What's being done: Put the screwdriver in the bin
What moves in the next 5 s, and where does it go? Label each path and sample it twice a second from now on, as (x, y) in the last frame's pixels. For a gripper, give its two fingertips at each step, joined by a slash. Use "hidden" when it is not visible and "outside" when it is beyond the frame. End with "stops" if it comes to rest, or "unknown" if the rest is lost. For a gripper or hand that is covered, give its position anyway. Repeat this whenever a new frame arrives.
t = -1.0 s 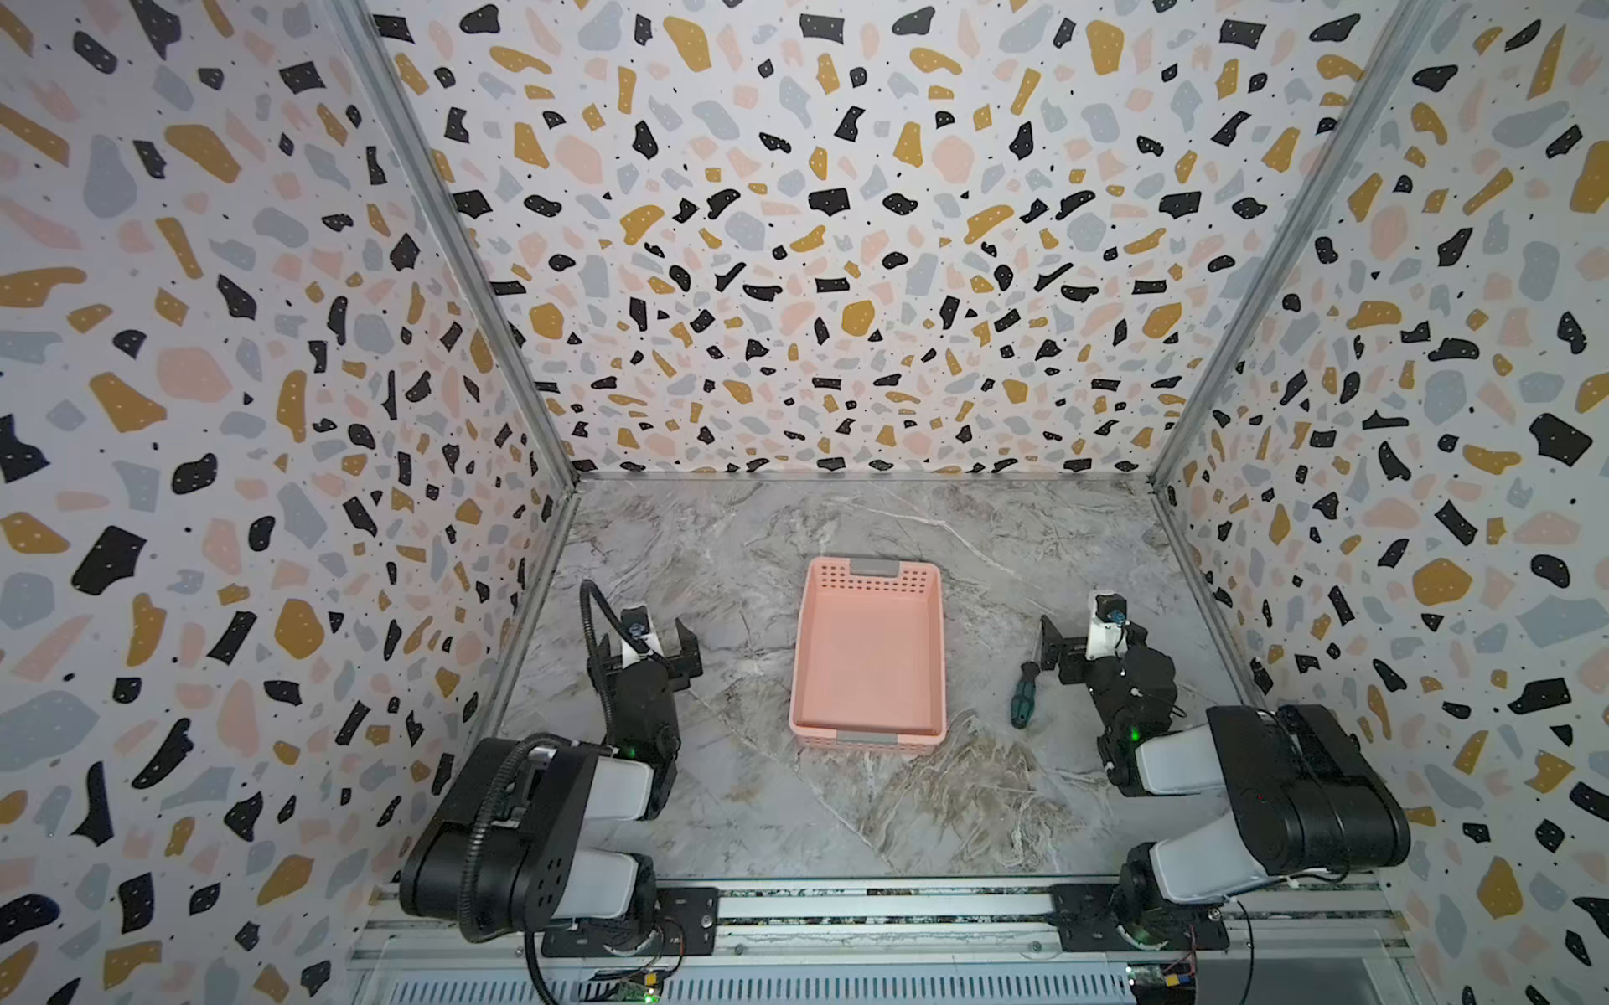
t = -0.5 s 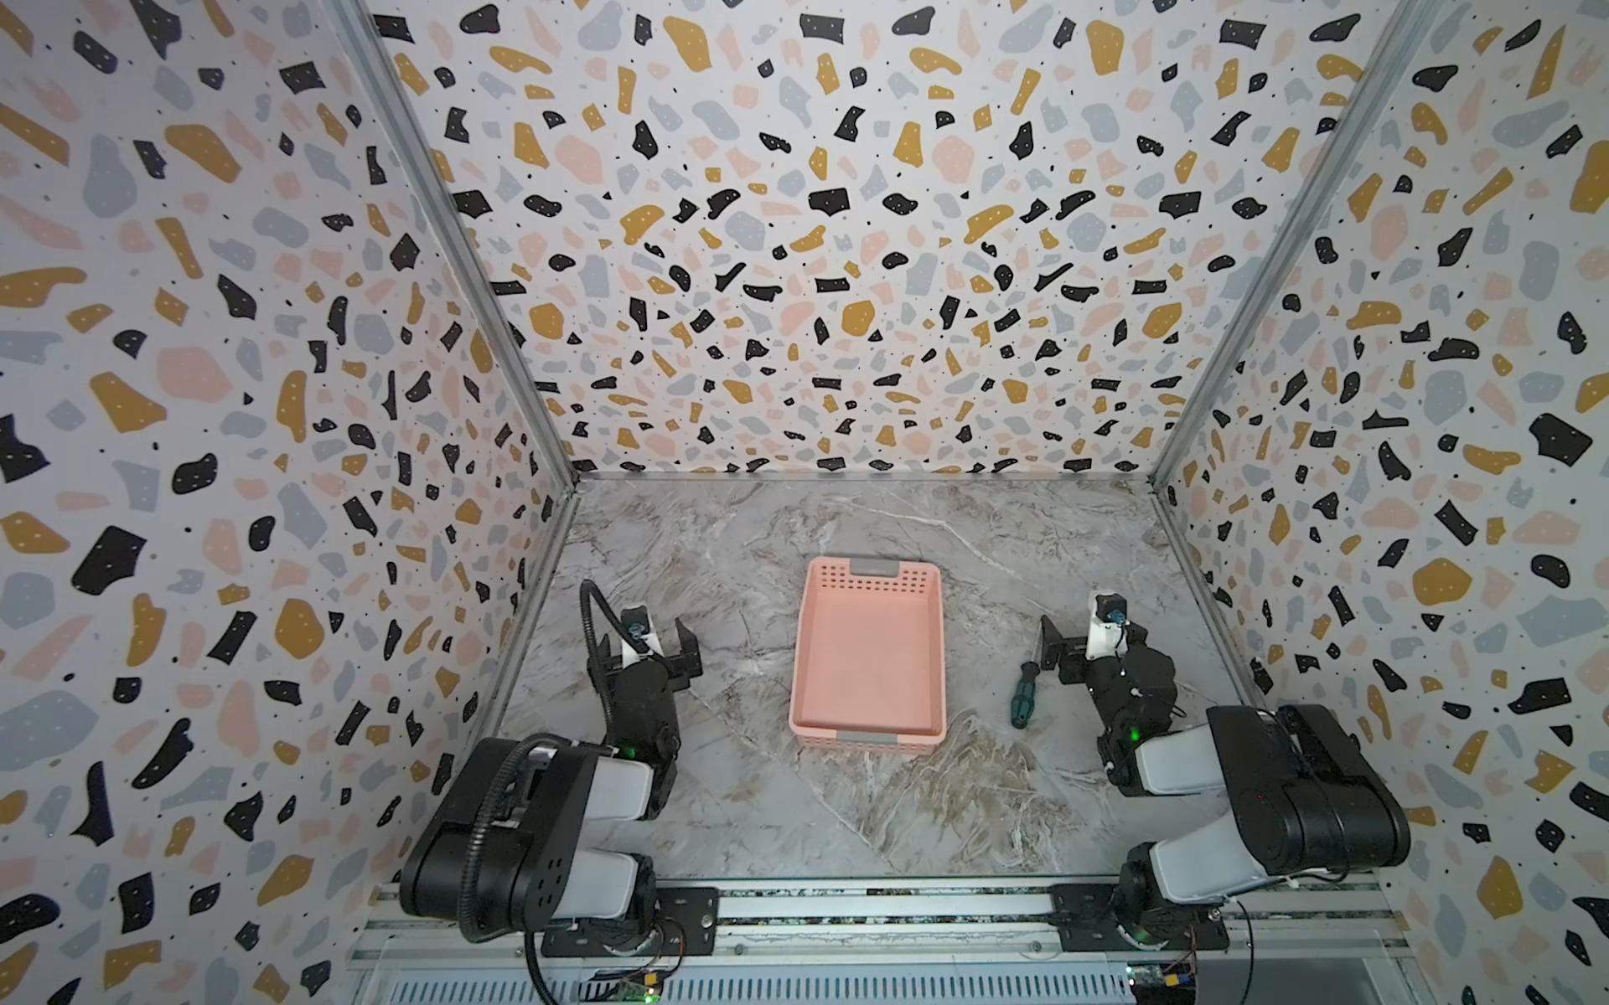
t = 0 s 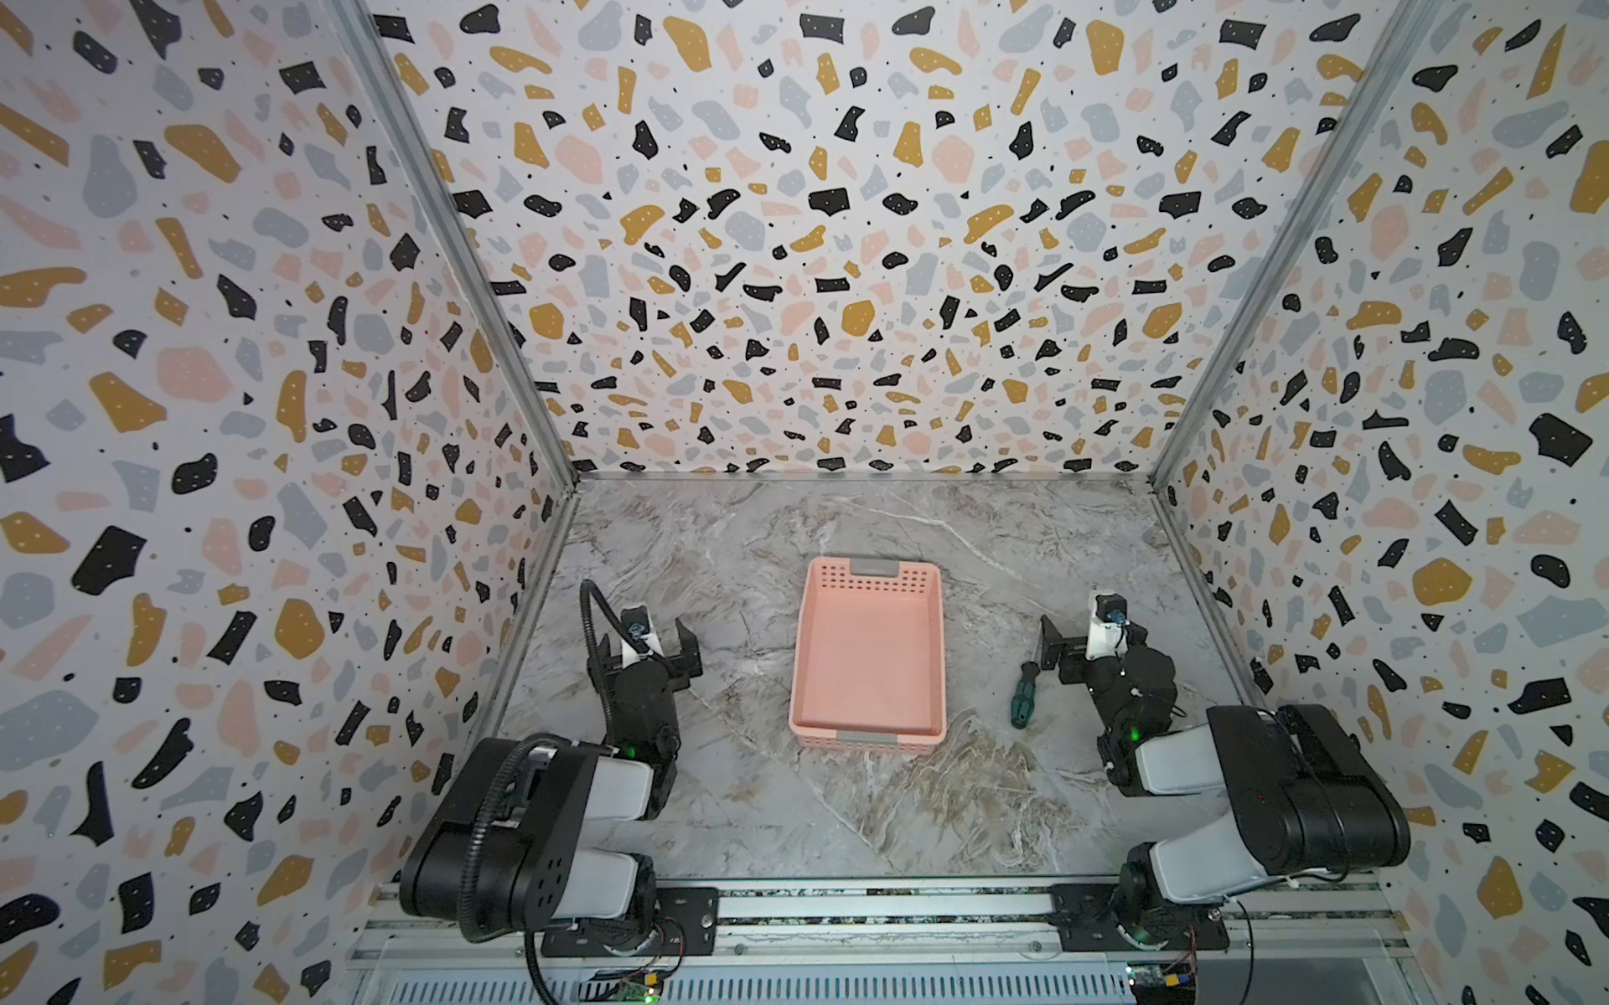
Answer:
green-handled screwdriver: (1026, 683) (1026, 683) (1026, 683) (1026, 683) (1026, 683) (1026, 683) (1035, 672) (1043, 651) (928, 623) (873, 663) (872, 663)
left gripper: (606, 633)/(679, 618) (604, 631)/(677, 616) (578, 486)/(651, 481) (592, 465)/(663, 466) (620, 508)/(688, 510) stops
right gripper: (1043, 616)/(1121, 616) (1043, 616)/(1121, 616) (1063, 548)/(1132, 558) (1039, 598)/(1095, 608) (1003, 692)/(1044, 698) (1014, 705)/(1034, 708) (1021, 693)/(1041, 695) (1028, 673)/(1048, 676) (918, 651)/(938, 651) (862, 691)/(882, 688) (848, 678)/(895, 672)

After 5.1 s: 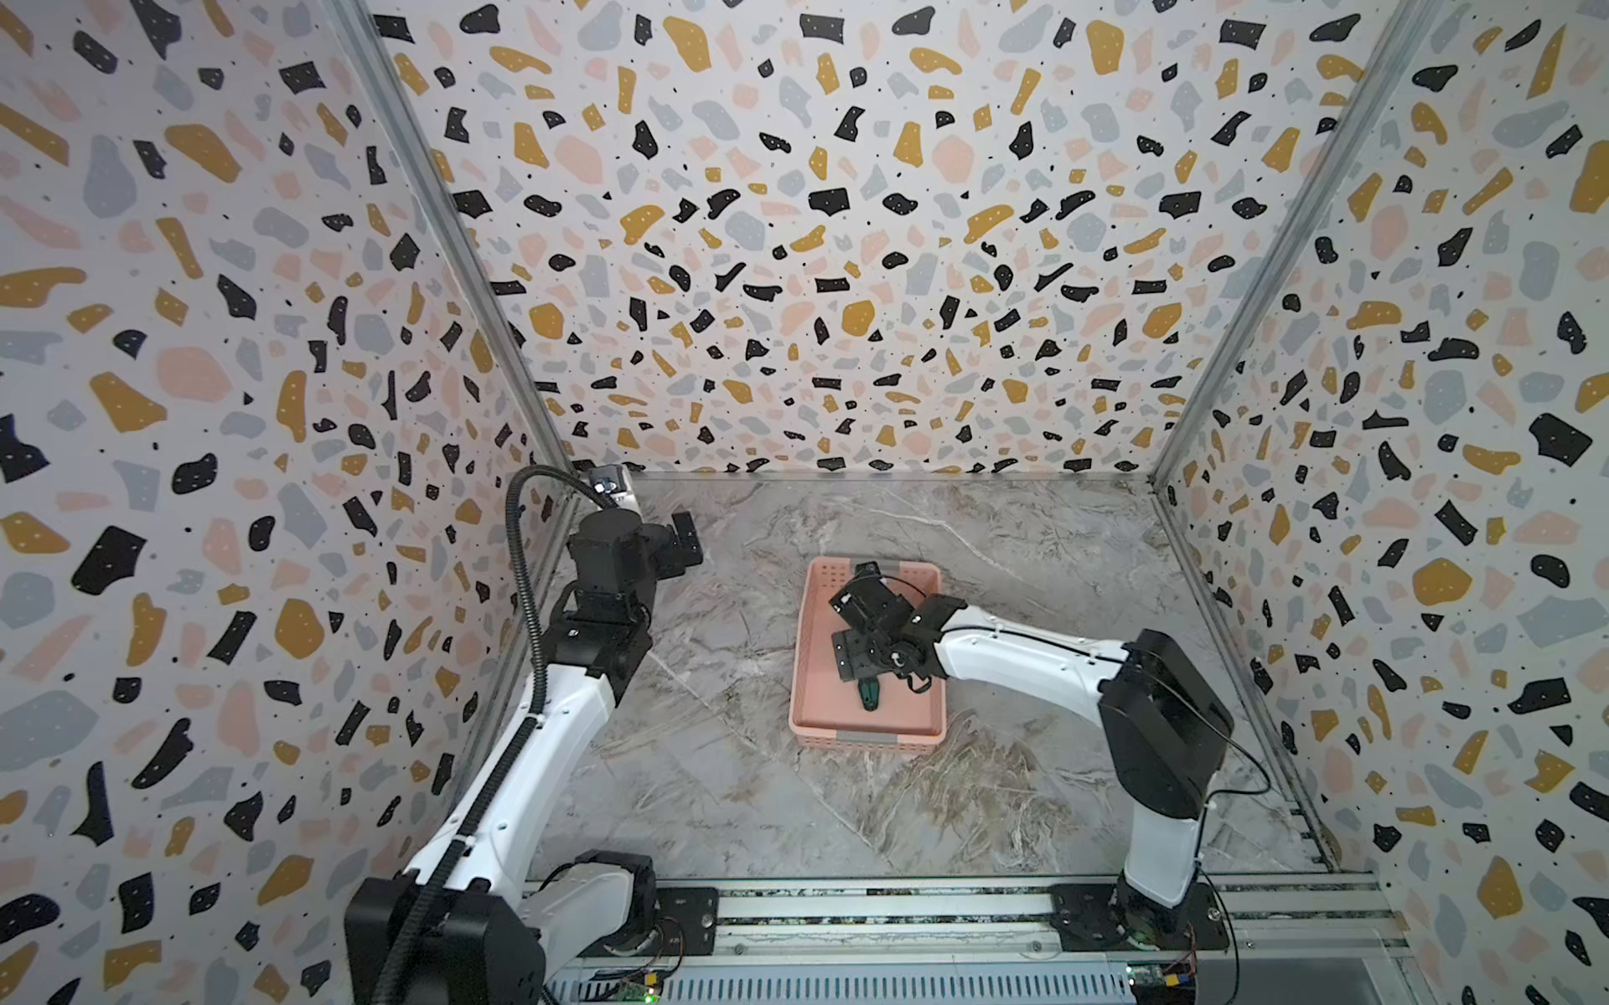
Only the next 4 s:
left gripper: (616, 513)/(686, 513) (609, 525)/(681, 524) (601, 538)/(681, 533) (593, 574)/(676, 562) (605, 579)/(687, 573) (622, 586)/(700, 584) (627, 590)/(703, 589) (621, 624)/(694, 618) (608, 632)/(681, 618)
right gripper: (845, 676)/(898, 668) (911, 546)/(976, 542) (981, 553)/(1056, 550) (1012, 600)/(1092, 590) (1031, 613)/(1108, 606) (1042, 632)/(1117, 628) (1049, 614)/(1123, 616) stops

